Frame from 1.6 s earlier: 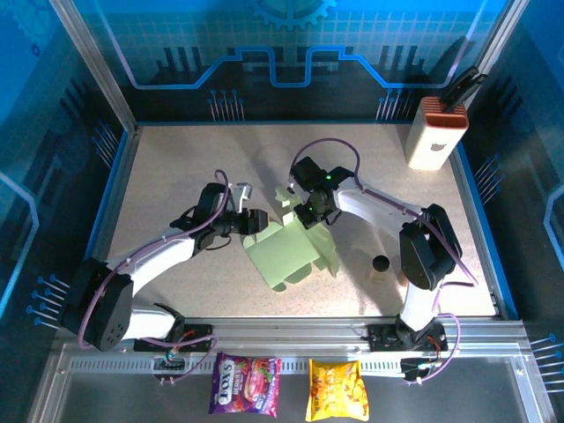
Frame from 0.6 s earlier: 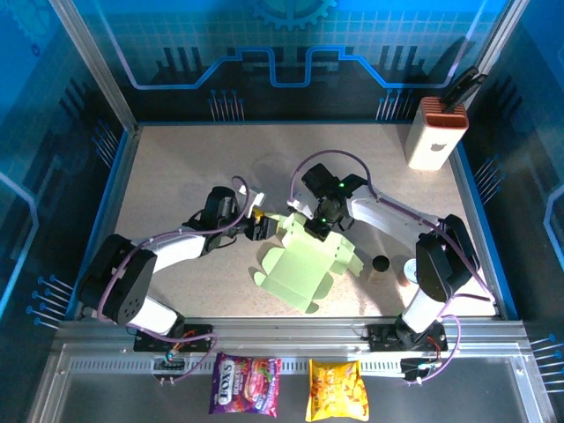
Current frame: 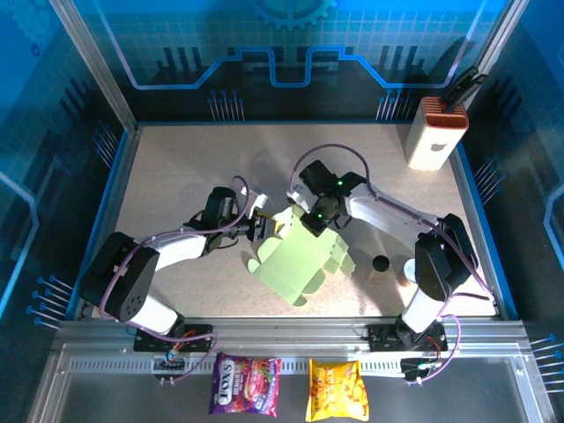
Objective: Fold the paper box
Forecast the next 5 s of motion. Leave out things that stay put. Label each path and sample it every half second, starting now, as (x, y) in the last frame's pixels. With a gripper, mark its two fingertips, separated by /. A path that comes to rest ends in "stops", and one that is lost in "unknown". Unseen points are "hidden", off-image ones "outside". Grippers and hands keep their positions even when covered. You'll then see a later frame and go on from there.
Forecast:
light green paper box: (300, 253) (296, 252) (292, 250) (292, 248) (295, 250) (288, 255) (289, 250) stops
robot's left gripper: (273, 220)/(278, 224) (273, 225)/(276, 227) (275, 228)/(278, 230) (273, 234)/(275, 235) (270, 230)/(277, 234) (270, 223)/(278, 227) (271, 218)/(276, 221) (271, 225)/(274, 227) (272, 220)/(275, 222) (276, 223)/(278, 224) (276, 224)/(278, 225)

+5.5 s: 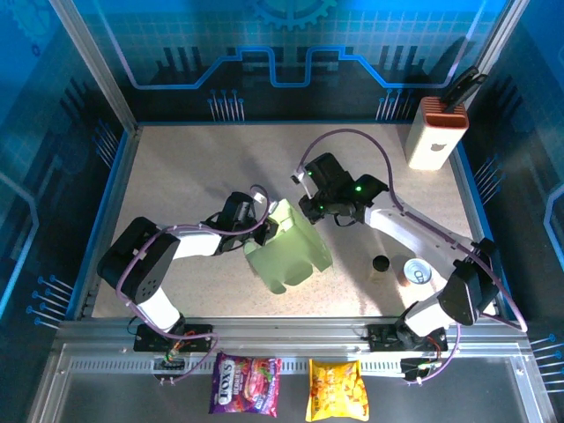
light green paper box: (288, 246) (285, 250) (280, 252) (273, 253) (271, 253) (275, 254) (281, 255) (287, 257) stops
robot's left gripper: (276, 225)/(278, 226) (276, 225)/(278, 227) (277, 227)/(280, 229) (278, 227)/(280, 229) (279, 227)/(281, 229) (278, 226)/(282, 229) (280, 222)/(286, 226) (286, 222)/(288, 224) (288, 224)/(290, 225) stops
robot's right gripper: (305, 206)/(308, 204) (302, 217)/(305, 216) (300, 224)/(305, 222) (297, 226)/(304, 222) (293, 221)/(302, 217) (291, 224)/(299, 221) (291, 224)/(299, 220) (293, 222)/(302, 218) (299, 220)/(310, 219) (299, 229)/(307, 229) (298, 229)/(305, 230)

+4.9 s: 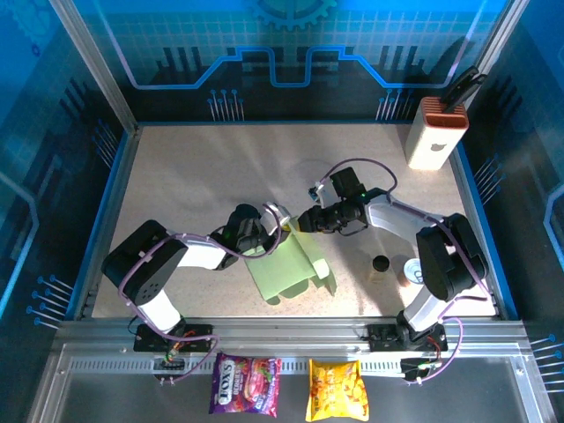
robot's left gripper: (288, 226)/(290, 229) (289, 225)/(291, 227) (290, 226)/(291, 227) (289, 225)/(291, 229) (285, 224)/(290, 232) (280, 237)/(286, 246) (282, 241)/(289, 250) (288, 237)/(295, 246) (291, 235)/(298, 245) (293, 234)/(300, 244) (286, 229)/(293, 239)

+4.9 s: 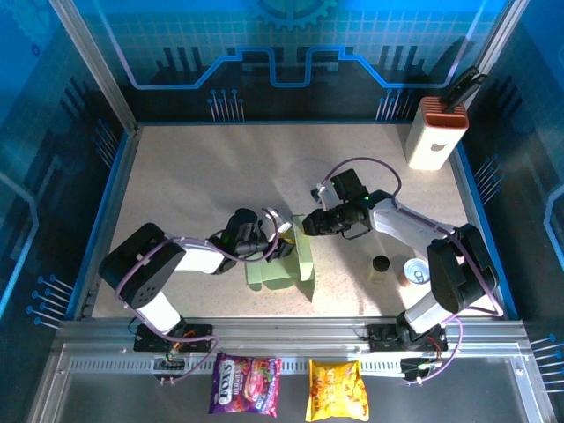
light green paper box: (281, 253) (281, 252) (280, 252) (280, 252) (278, 250) (278, 250) (279, 250) (285, 256) (289, 264) stops
robot's left gripper: (289, 232)/(296, 242) (275, 219)/(283, 228) (281, 217)/(288, 230) (282, 207)/(287, 224) (288, 206)/(290, 223) (294, 213)/(294, 228) (296, 221)/(296, 227) (293, 225)/(294, 229) (290, 231)/(293, 236) (284, 241)/(289, 248) (290, 231)/(296, 239)

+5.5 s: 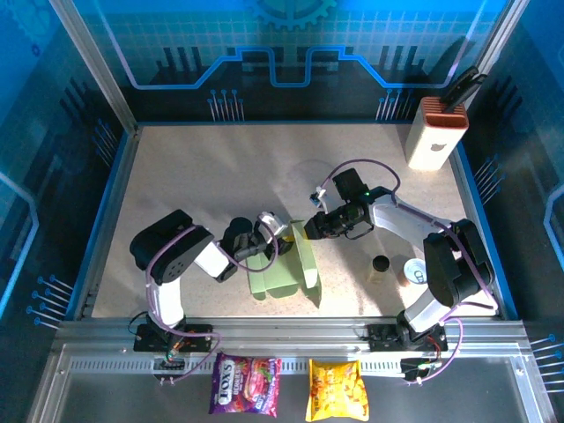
light green paper box: (285, 259) (287, 260) (292, 261) (295, 260) (295, 259) (299, 259) (303, 259) stops
robot's right gripper: (305, 237)/(310, 236) (305, 237)/(310, 237) (305, 235)/(313, 235) (305, 235)/(311, 235) (305, 233)/(312, 233) (300, 226)/(312, 224) (293, 221)/(306, 218) (296, 219)/(305, 217) (292, 221)/(301, 218) (291, 218)/(302, 213) (285, 219)/(303, 210)

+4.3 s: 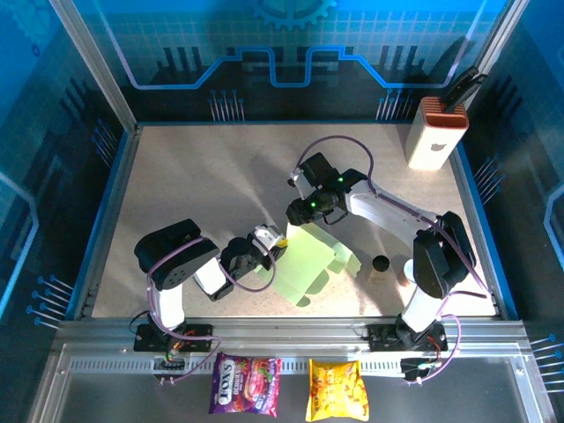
light green paper box: (306, 259) (306, 259) (306, 259) (305, 258) (301, 254) (298, 250) (290, 240) (281, 230) (283, 233) (285, 230) (287, 228)
robot's left gripper: (279, 233)/(286, 240) (280, 233)/(286, 239) (279, 233)/(285, 239) (279, 233)/(285, 239) (279, 233)/(285, 239) (247, 208)/(259, 212) (202, 202)/(215, 197) (202, 203)/(213, 196) (211, 202)/(222, 196) (242, 203)/(253, 198) (257, 198)/(264, 194)
robot's right gripper: (292, 219)/(302, 215) (289, 216)/(304, 208) (284, 227)/(300, 218) (286, 228)/(298, 221) (285, 228)/(295, 222) (282, 220)/(290, 211) (263, 217)/(265, 206) (255, 215)/(257, 203) (253, 220)/(256, 201) (278, 194)/(287, 184) (300, 197)/(309, 195)

